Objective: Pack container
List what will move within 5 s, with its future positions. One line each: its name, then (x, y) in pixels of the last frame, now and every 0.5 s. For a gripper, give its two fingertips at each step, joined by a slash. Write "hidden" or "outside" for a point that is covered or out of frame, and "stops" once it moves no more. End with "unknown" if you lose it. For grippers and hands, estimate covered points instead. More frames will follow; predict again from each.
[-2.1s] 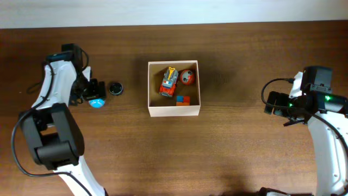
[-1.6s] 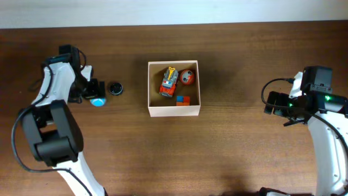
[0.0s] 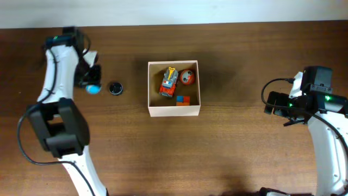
blue ball: (93, 87) (145, 78) (161, 89) (169, 102) stops
robot's left gripper: (91, 85)/(102, 85) (144, 75)/(153, 78) (145, 75)/(168, 84) (106, 76)/(131, 76) (90, 76)/(116, 74) (99, 83)/(123, 83) (102, 87)/(126, 86) (104, 88)/(127, 87) (105, 91)/(128, 89) (106, 92)/(129, 91) (106, 89)/(129, 88)

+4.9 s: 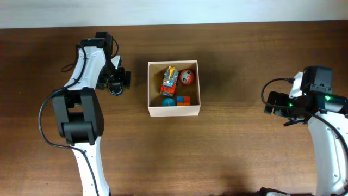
blue ball: (169, 103) (169, 103) (169, 103) (169, 103) (169, 103) (167, 103) (161, 100) stops
small black wheel: (116, 89) (116, 89) (116, 89) (117, 82) (130, 72) (174, 85) (189, 91) stops
robot's left gripper: (106, 89)/(129, 88) (107, 92)/(129, 91) (110, 90)/(125, 90) (112, 90)/(123, 90) (124, 65)/(136, 66) (159, 70)/(178, 76) (140, 65)/(165, 71) (120, 49)/(149, 54) (130, 49)/(159, 56) (130, 48)/(159, 56) (126, 43)/(155, 50)

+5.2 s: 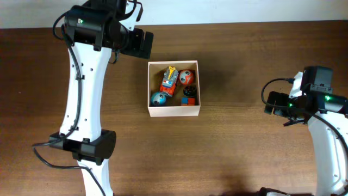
robot's left gripper: (120, 42)/(150, 48) (115, 24)/(147, 30) (96, 22)/(129, 28) (64, 13)/(102, 18) (72, 74)/(107, 78) (77, 119)/(109, 119) (85, 126)/(115, 126) (85, 126)/(115, 126) (77, 119)/(110, 118) (77, 117)/(111, 117) (86, 118)/(118, 121)

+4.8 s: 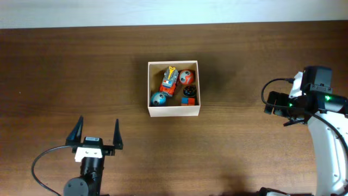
robot's left gripper: (83, 116)/(116, 119) (92, 123)/(121, 127) stops
robot's right gripper: (267, 105)/(295, 114) (267, 105)/(295, 114) (267, 105)/(295, 114) (272, 103)/(301, 111) (301, 75)/(341, 83) (268, 105)/(306, 106) (258, 111)/(294, 109) (248, 115)/(280, 112) (243, 121)/(272, 118) stops

